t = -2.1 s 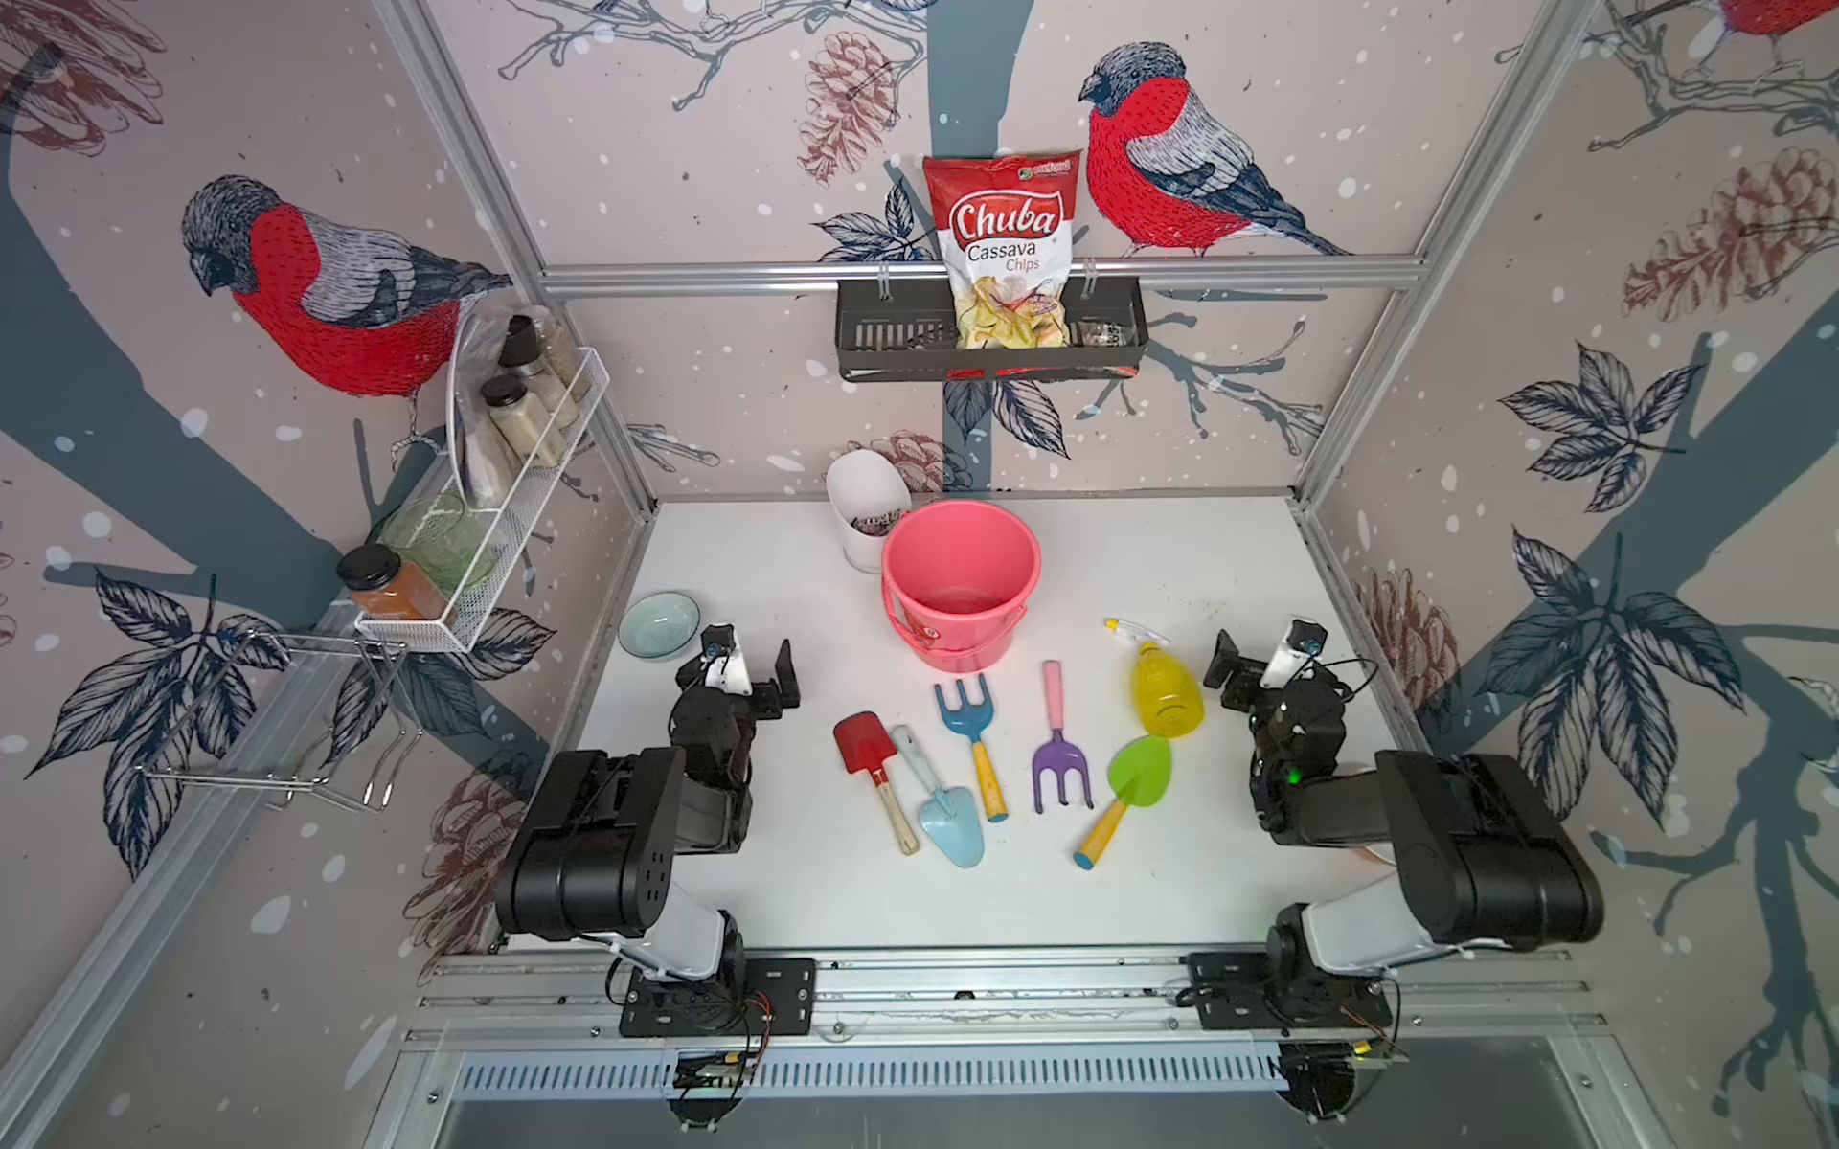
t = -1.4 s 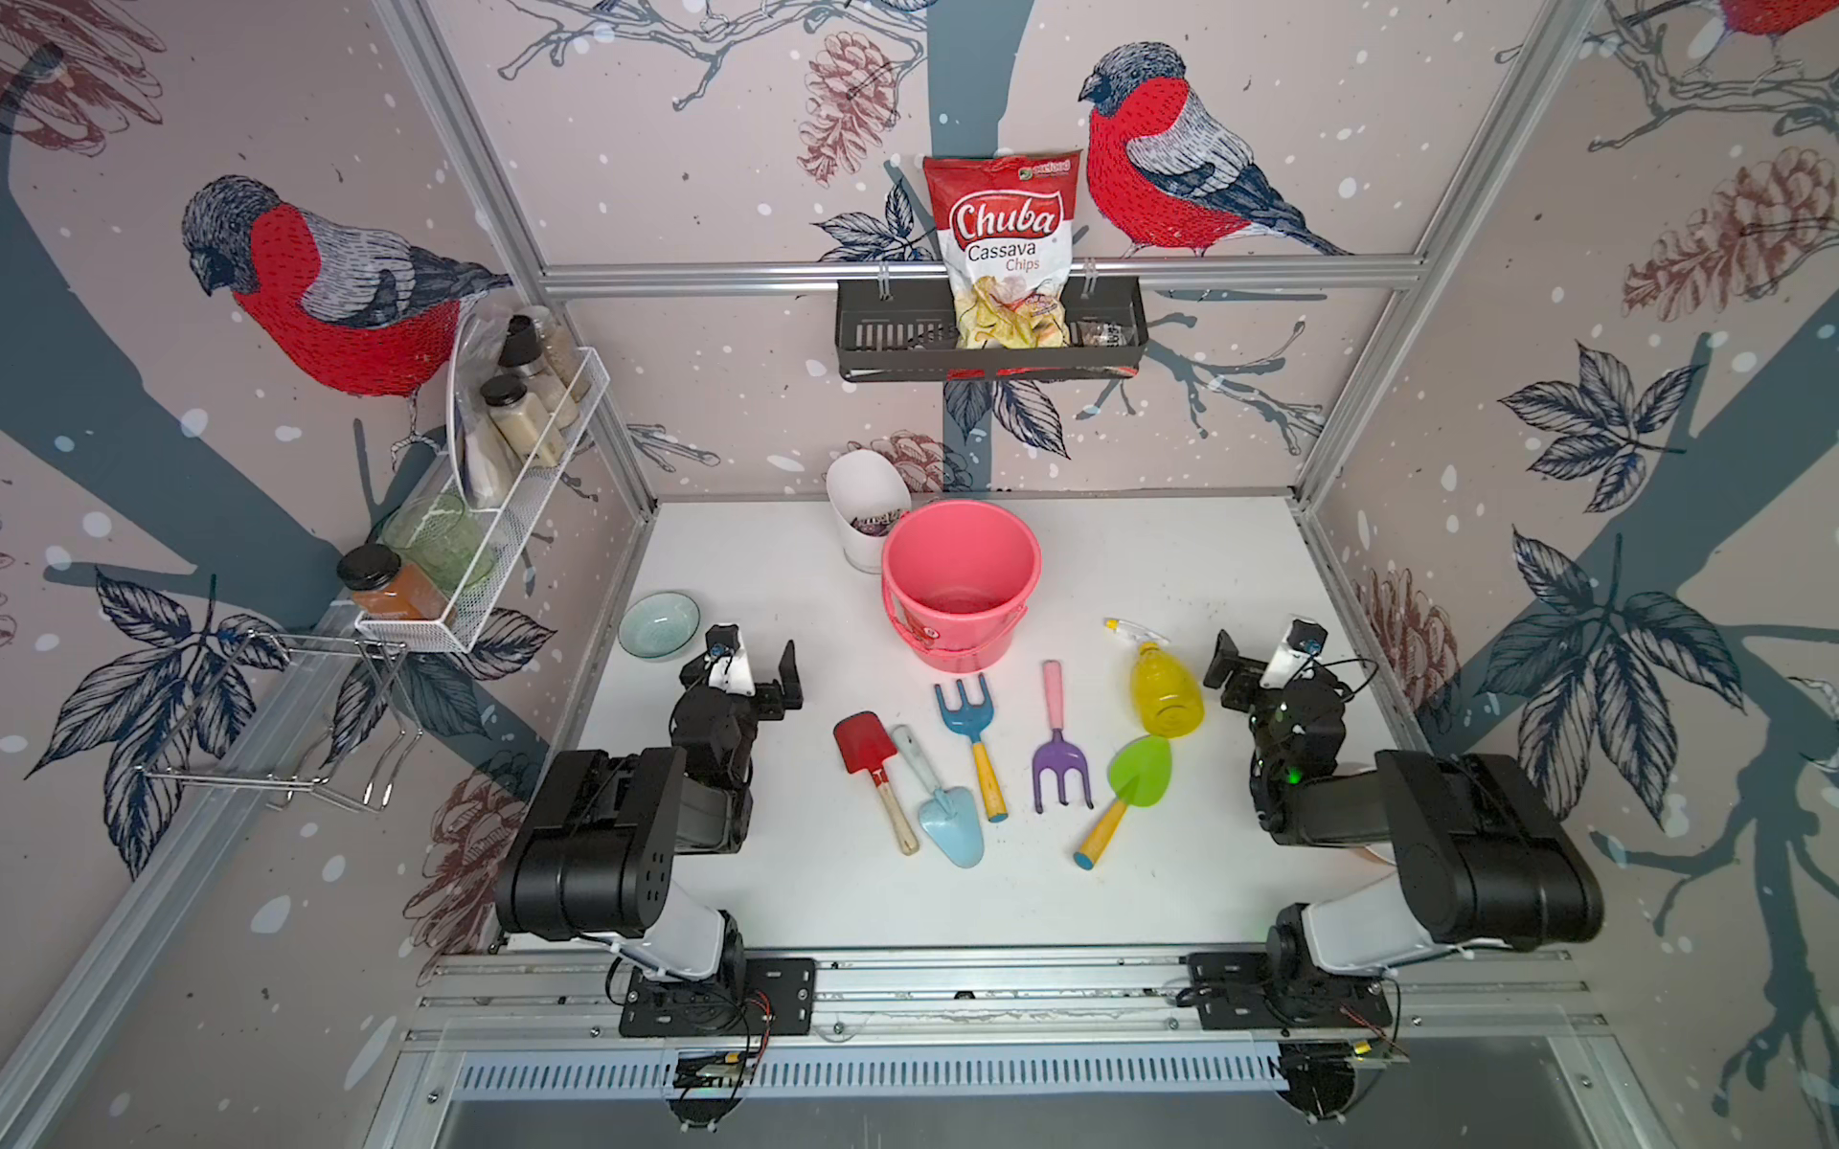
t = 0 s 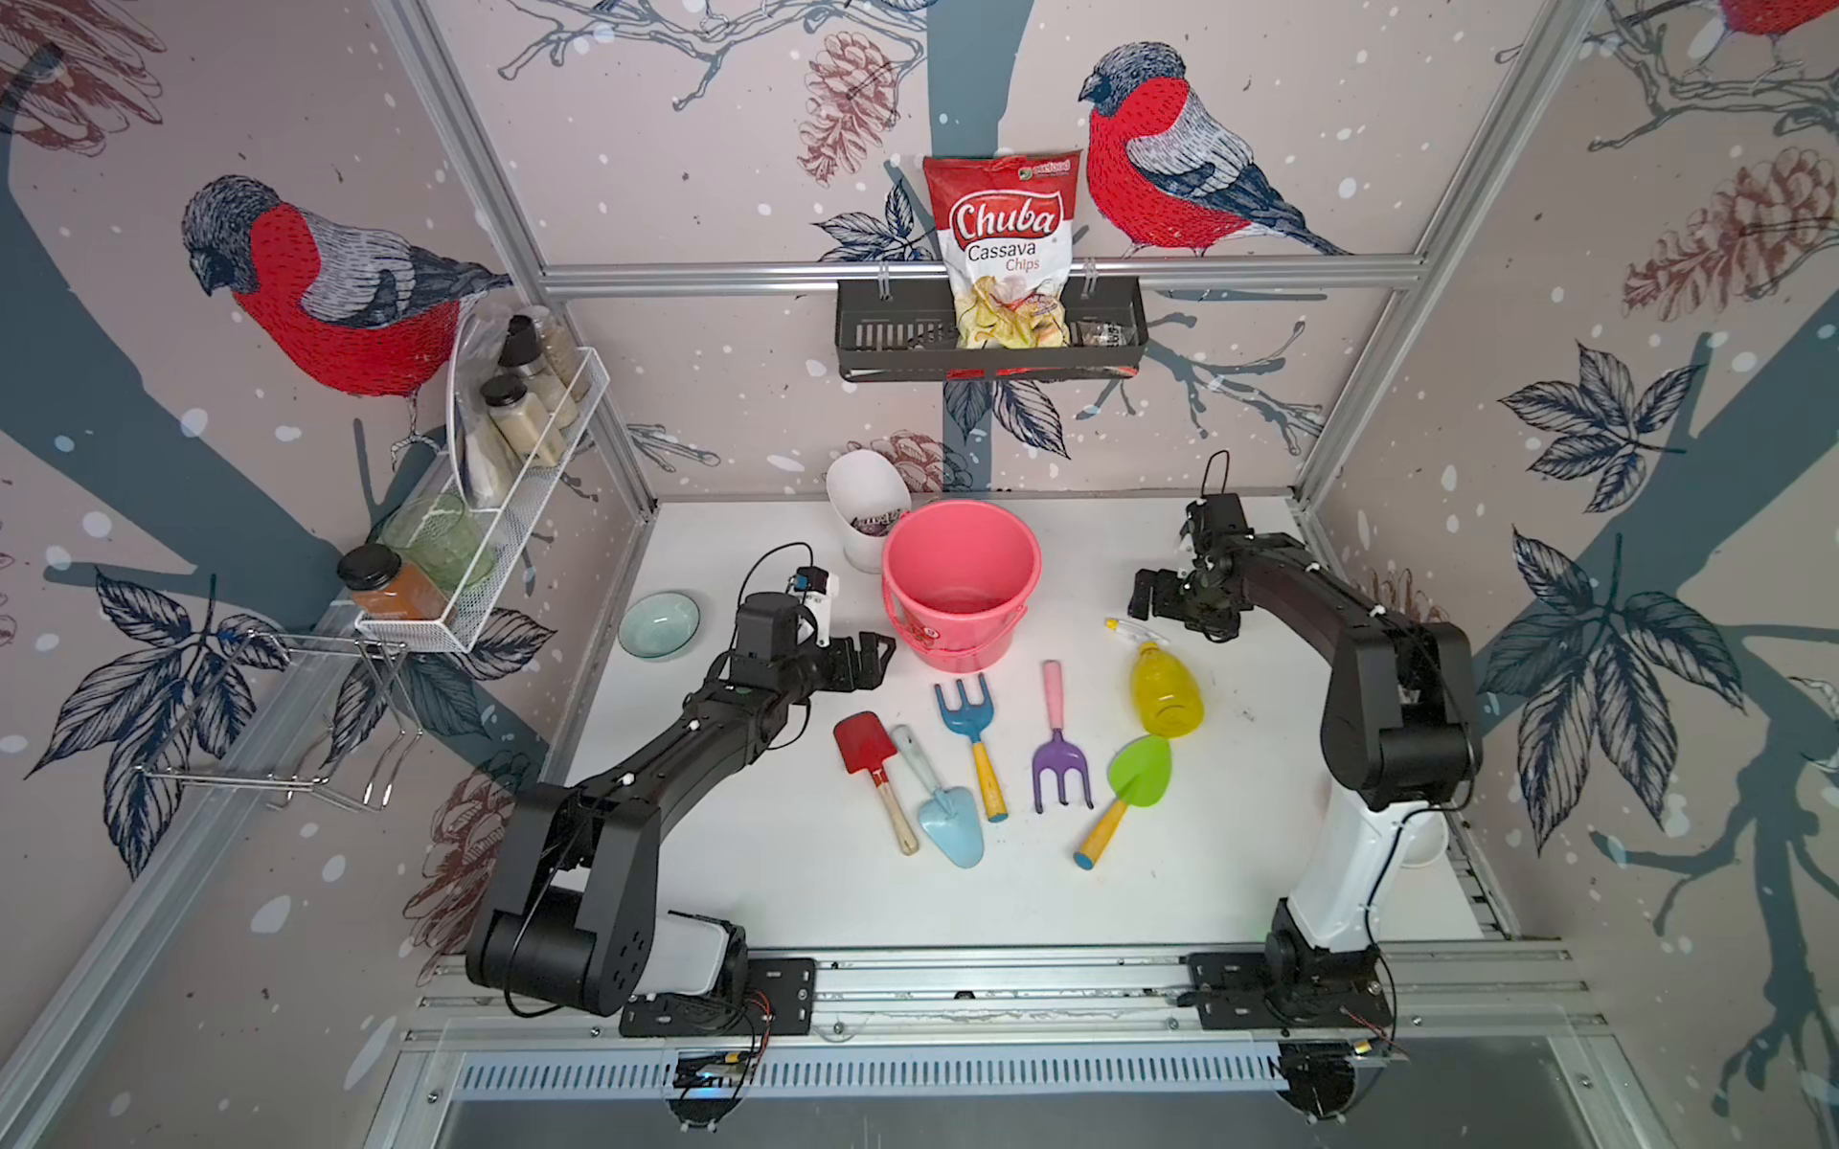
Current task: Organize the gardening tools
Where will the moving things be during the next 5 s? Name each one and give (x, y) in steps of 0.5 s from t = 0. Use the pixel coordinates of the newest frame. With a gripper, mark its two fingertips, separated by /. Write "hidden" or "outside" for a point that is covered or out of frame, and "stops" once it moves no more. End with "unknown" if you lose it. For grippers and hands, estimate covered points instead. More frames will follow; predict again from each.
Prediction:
yellow spray bottle: (1158, 681) (1158, 681) (1161, 685) (1166, 691) (1165, 684) (1161, 646) (1159, 615) (1147, 572) (1146, 547) stops
robot's right gripper: (1129, 611)/(1191, 624) (1128, 644)/(1182, 656) (1117, 649)/(1163, 656) (1132, 660)/(1163, 664) (1143, 657)/(1161, 660) (1154, 600)/(1173, 604) (1172, 556)/(1192, 563) (1166, 506)/(1184, 513) (1167, 493)/(1184, 500) (1159, 481)/(1175, 489) (1150, 482)/(1166, 488)

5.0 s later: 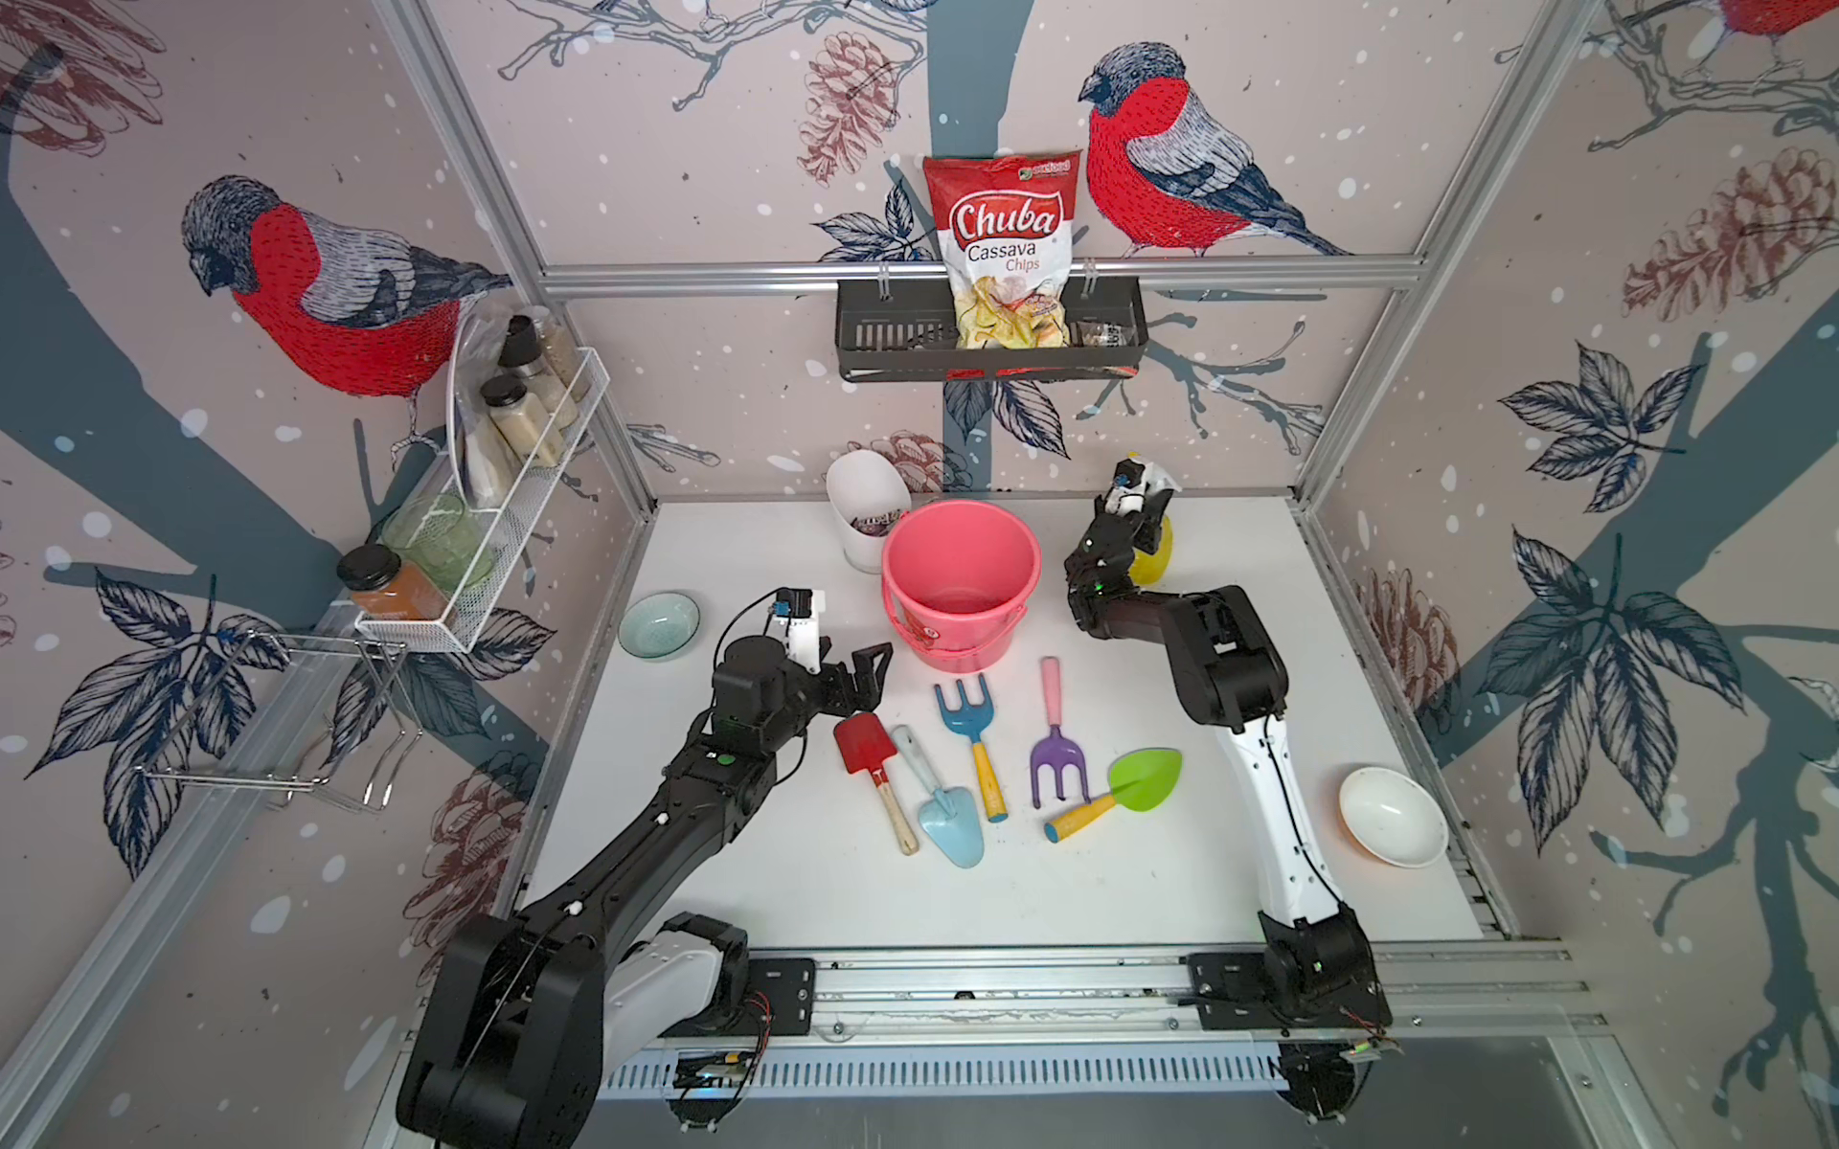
robot's left gripper: (831, 641)/(890, 648) (827, 641)/(888, 649) (826, 639)/(887, 647) (827, 638)/(888, 648) (827, 637)/(889, 648) (825, 636)/(888, 647) (828, 648)/(891, 657) (849, 705)/(906, 708) (854, 767)/(897, 759) (861, 803)/(904, 793) (882, 794)/(891, 792)
robot's right gripper: (1150, 482)/(1166, 488) (1141, 489)/(1157, 496) (1139, 500)/(1164, 510) (1132, 504)/(1183, 524) (1135, 516)/(1190, 537) (1128, 516)/(1190, 538) (1093, 536)/(1171, 550) (1079, 638)/(1156, 641) (1087, 670)/(1160, 679) (1095, 677)/(1167, 687) (1101, 687)/(1172, 698)

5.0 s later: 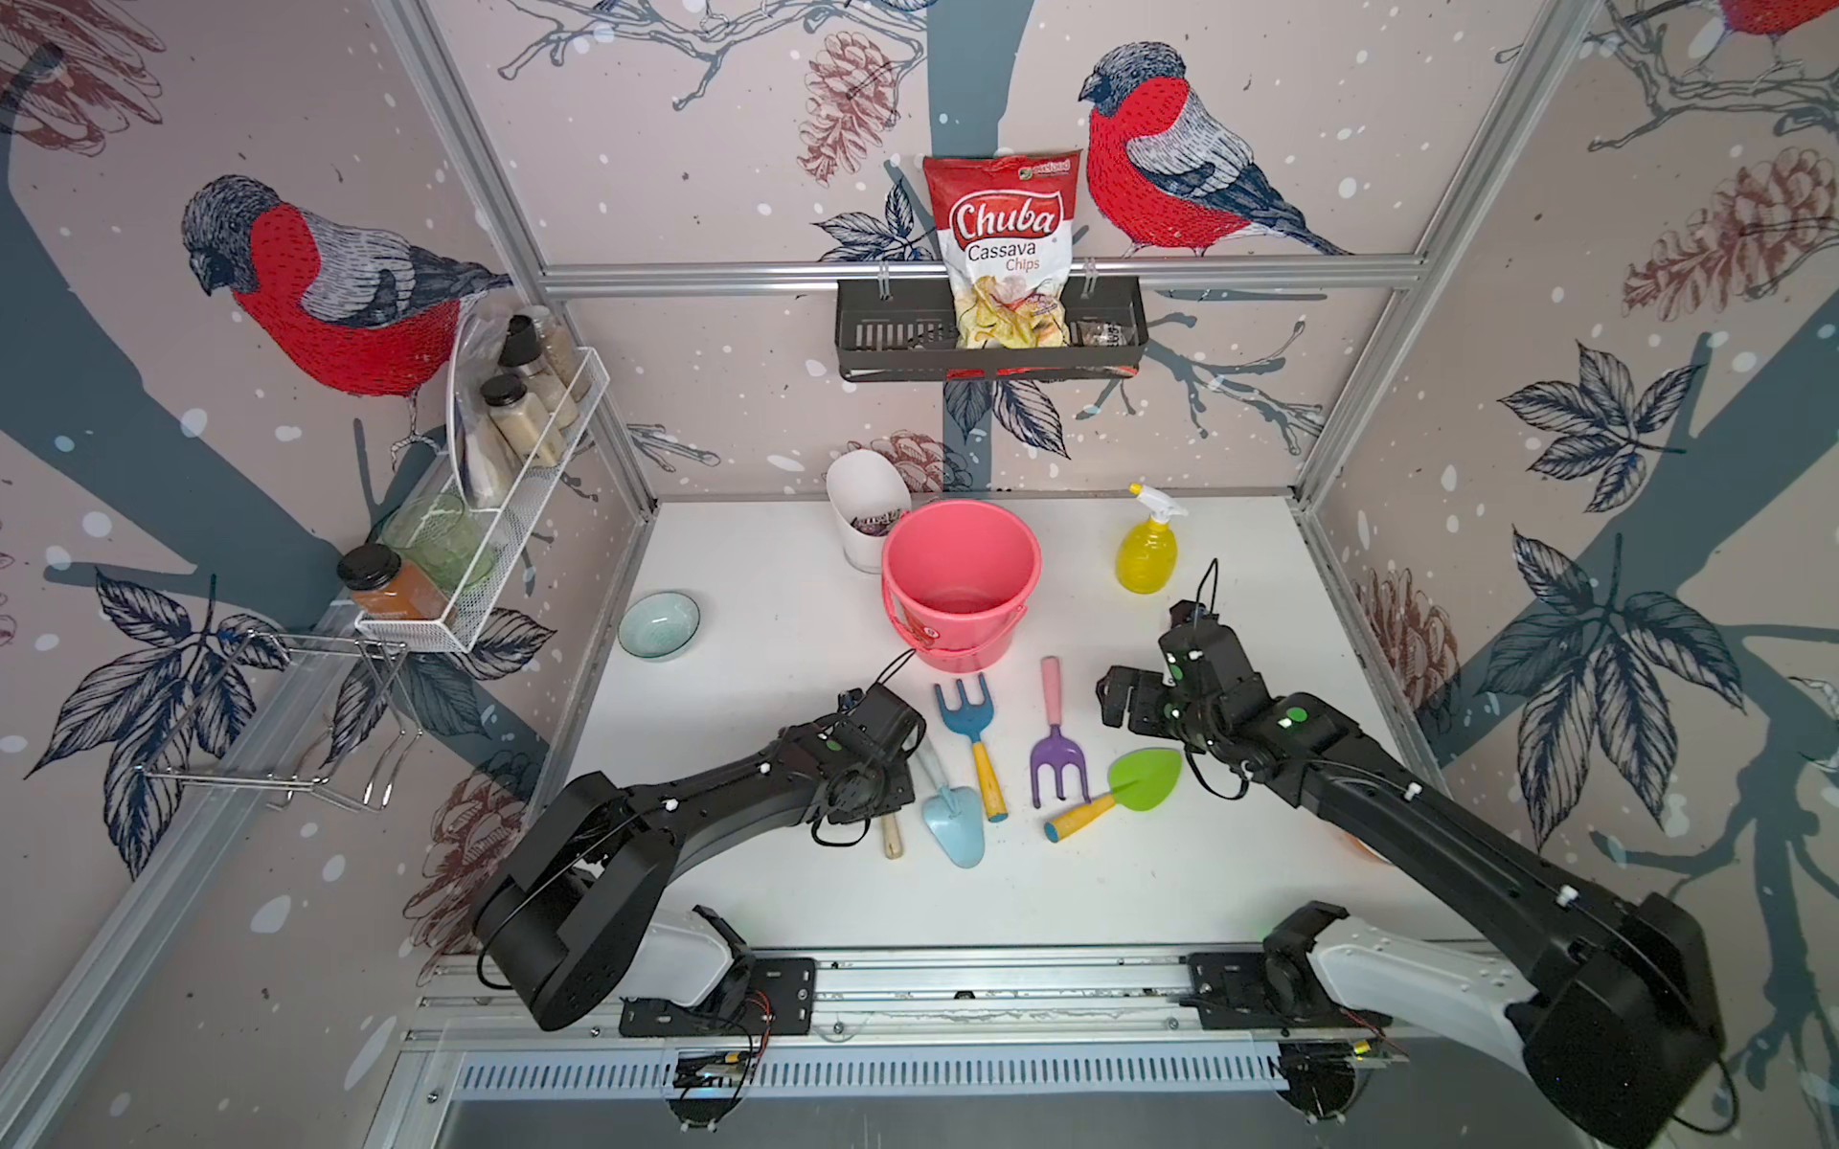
red shovel with wooden handle: (874, 778) (846, 708) (873, 576) (922, 477) (957, 498) (955, 519) (975, 569) stops
robot's left gripper: (882, 794)/(891, 792) (849, 747)/(862, 743) (873, 617)/(887, 617) (925, 512)/(938, 514) (958, 528)/(969, 531) (953, 539)/(968, 542) (936, 535)/(977, 544) (930, 533)/(996, 549) (897, 579)/(970, 596) (885, 598)/(958, 614) (879, 598)/(953, 614)
robot's right gripper: (1101, 687)/(1172, 699) (1066, 702)/(1133, 703) (1059, 706)/(1125, 705) (1068, 713)/(1134, 713) (1083, 711)/(1149, 717) (1098, 715)/(1163, 728) (1095, 721)/(1160, 741) (1087, 751)/(1152, 787) (1077, 784)/(1132, 830) (1068, 806)/(1103, 837) (1067, 818)/(1097, 843)

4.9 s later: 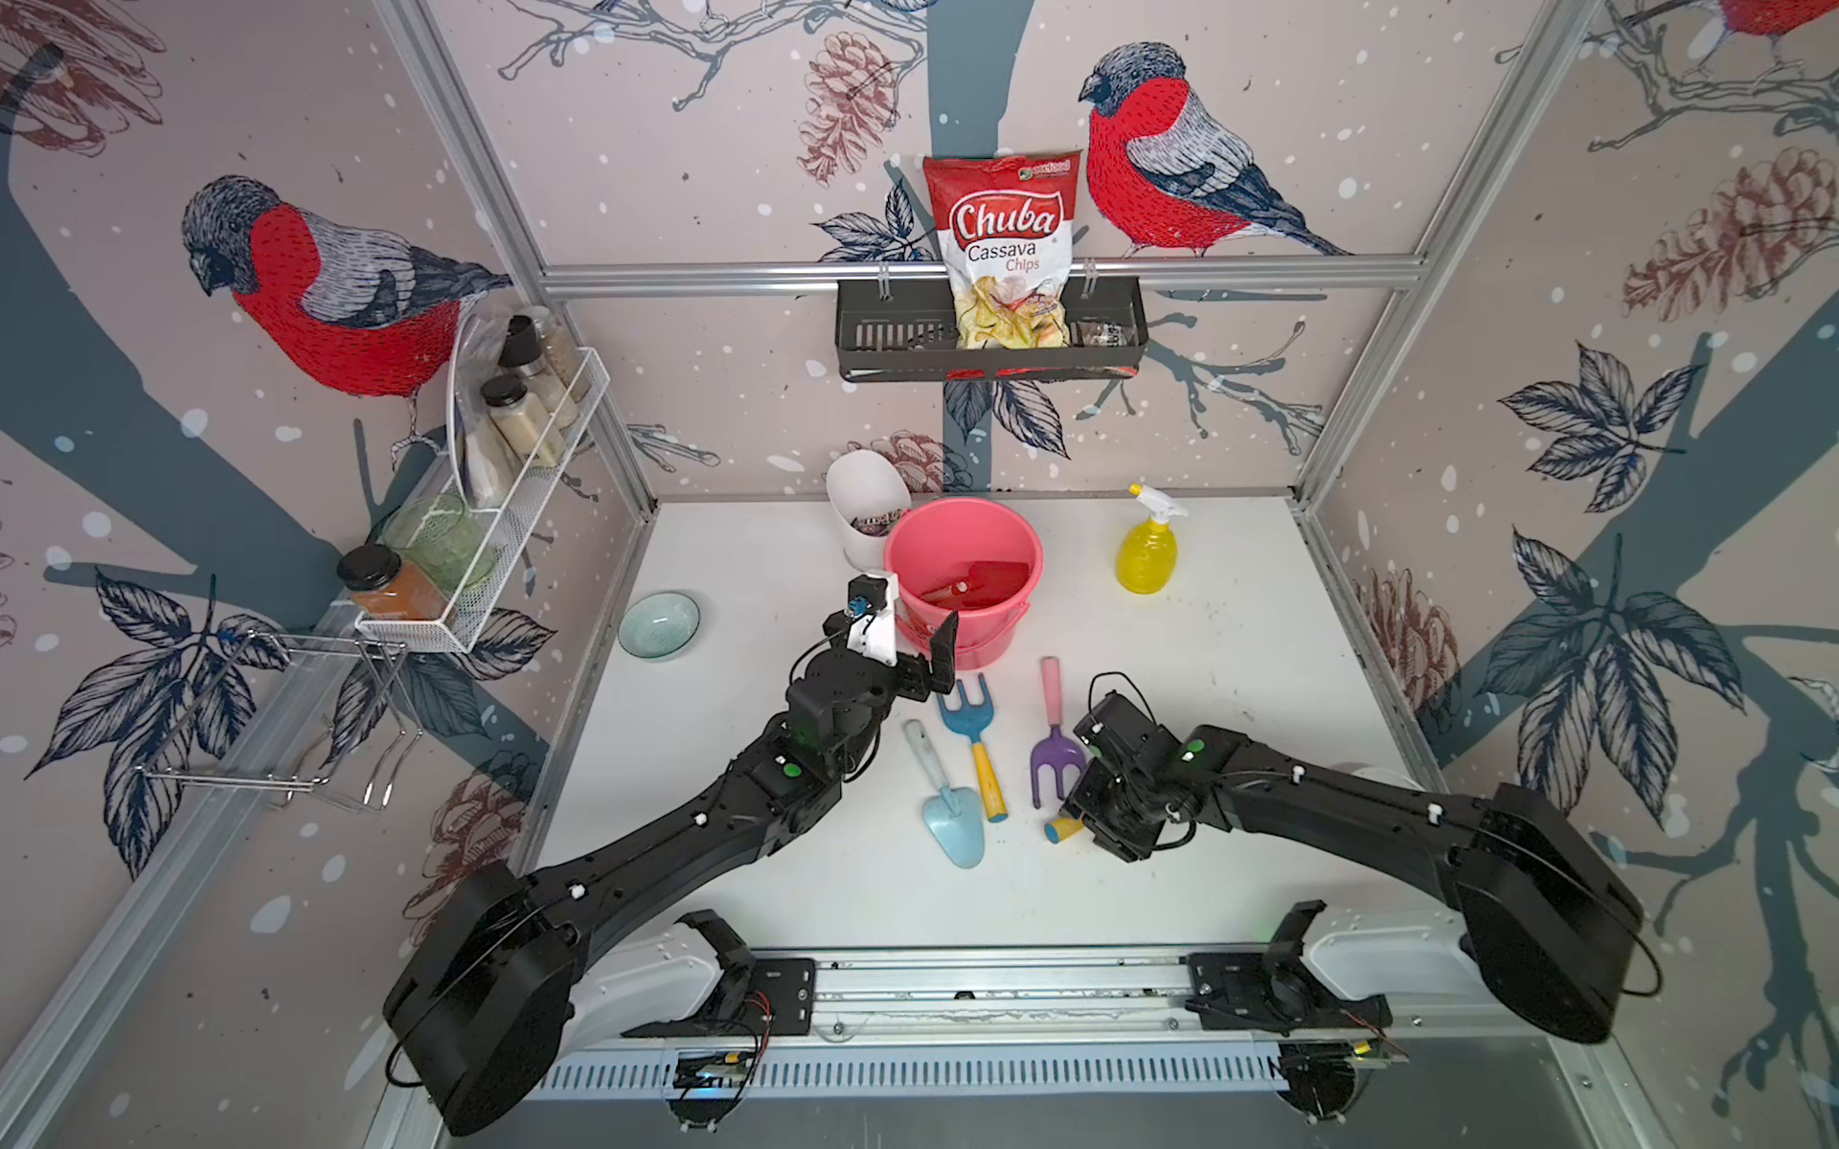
green trowel with yellow handle: (1123, 790) (1129, 796) (1135, 801) (1164, 718) (1098, 549) (1044, 497) (1004, 488) (991, 505) (951, 548) (940, 558) (940, 557)
robot's left gripper: (880, 599)/(954, 615) (875, 599)/(949, 614) (873, 601)/(948, 616) (873, 608)/(947, 623) (871, 638)/(943, 651) (860, 662)/(926, 669) (867, 672)/(930, 680) (862, 682)/(926, 688) (861, 692)/(925, 696) (874, 715)/(935, 716) (890, 741)/(936, 737)
robot's right gripper: (1063, 812)/(1096, 840) (1088, 833)/(1113, 855) (1099, 847)/(1107, 852) (1125, 771)/(1139, 782) (1075, 617)/(1092, 621) (1026, 542)/(1044, 542) (988, 537)/(1005, 536) (980, 539)/(996, 538) (959, 539)/(1014, 540) (962, 529)/(1035, 533) (1012, 564)/(1089, 573)

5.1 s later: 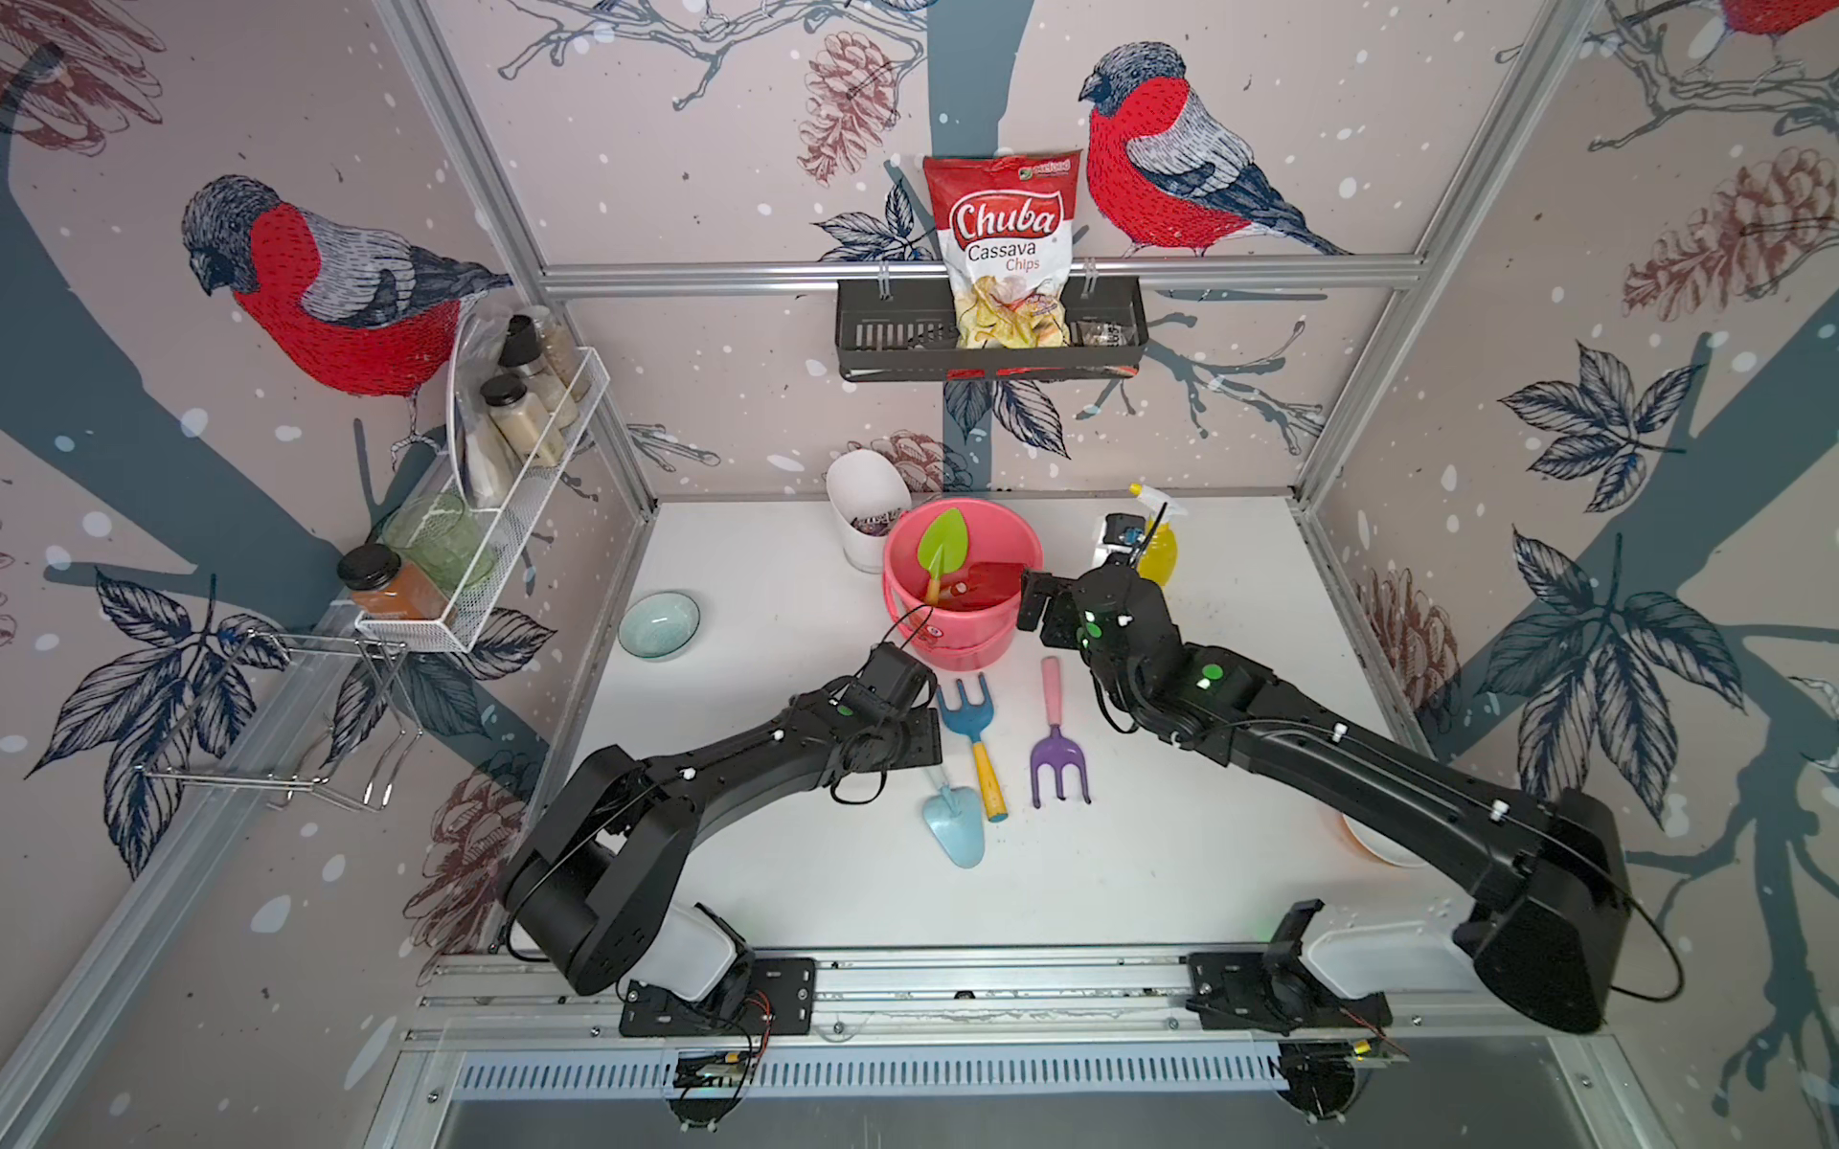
light blue trowel: (942, 801) (942, 801) (919, 810) (923, 753) (945, 655) (948, 652) (971, 637) (995, 621) (1013, 629) (1020, 670) (1003, 701)
robot's left gripper: (891, 745)/(937, 740) (900, 752)/(939, 746) (909, 753)/(923, 750) (898, 678)/(911, 670) (894, 604)/(898, 593) (888, 603)/(891, 591) (891, 601)/(892, 589) (896, 607)/(898, 591) (857, 602)/(919, 604) (886, 626)/(944, 686) (934, 651)/(965, 708)
robot's right gripper: (1026, 573)/(1103, 583) (1065, 595)/(1141, 611) (1076, 602)/(1151, 620) (1063, 652)/(1129, 653) (1024, 712)/(1068, 684) (971, 715)/(1005, 678) (962, 694)/(977, 678) (964, 693)/(966, 690) (1037, 657)/(1039, 655) (1045, 702)/(1046, 702) (1033, 726)/(1034, 725)

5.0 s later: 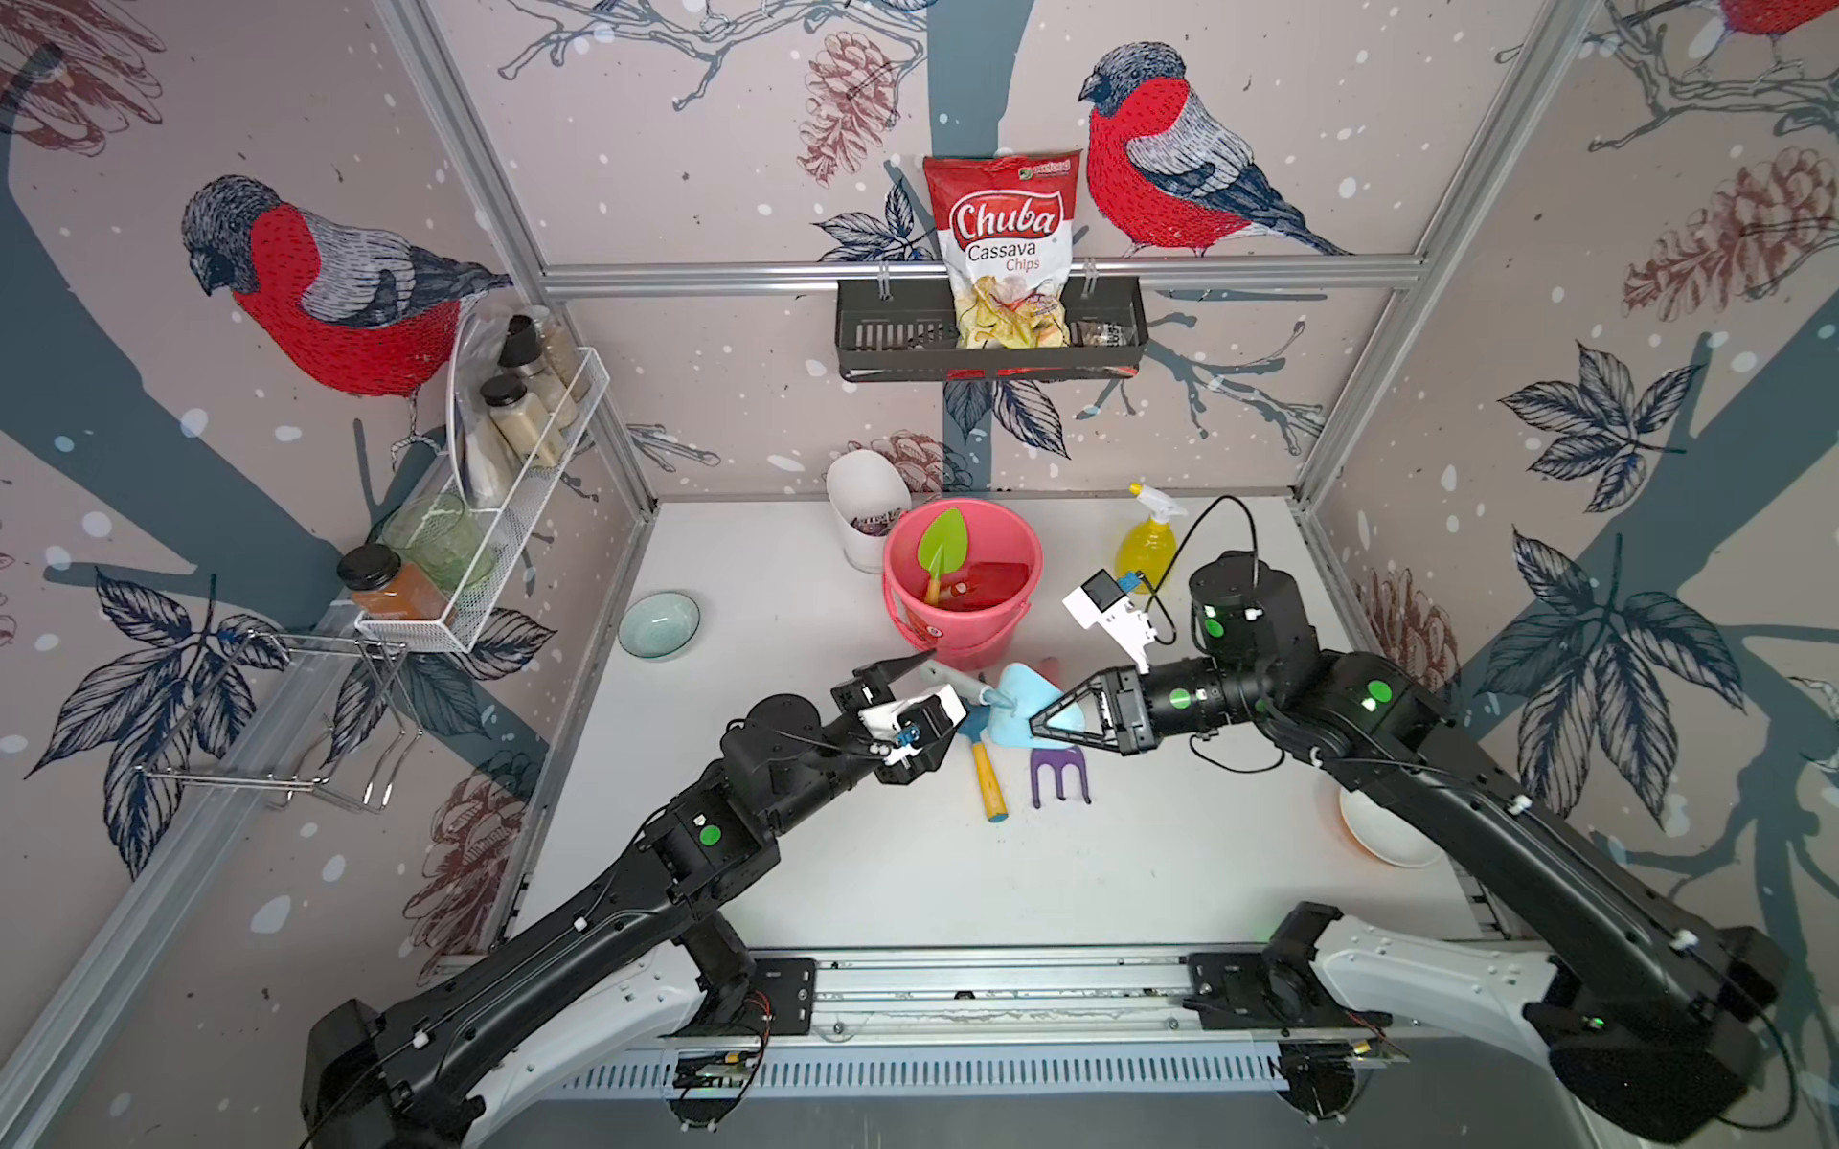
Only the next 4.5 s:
light blue trowel: (1003, 701) (997, 701) (981, 664) (956, 600) (946, 538) (946, 543) (948, 549) (931, 572) stops
robot's left gripper: (934, 651)/(965, 708) (956, 677)/(964, 694) (953, 666)/(964, 682) (925, 574)/(941, 584) (942, 535)/(956, 543) (948, 544)/(960, 552) (944, 546)/(964, 557) (930, 531)/(970, 552) (915, 518)/(981, 552) (881, 589)/(951, 615)
robot's right gripper: (1033, 726)/(1034, 725) (1028, 723)/(1029, 723) (1056, 672)/(1071, 669) (1089, 652)/(1113, 653) (1098, 658)/(1124, 659) (1098, 662)/(1127, 665) (1101, 658)/(1130, 664) (1102, 658)/(1133, 666) (1092, 655)/(1136, 673) (1056, 678)/(1118, 693)

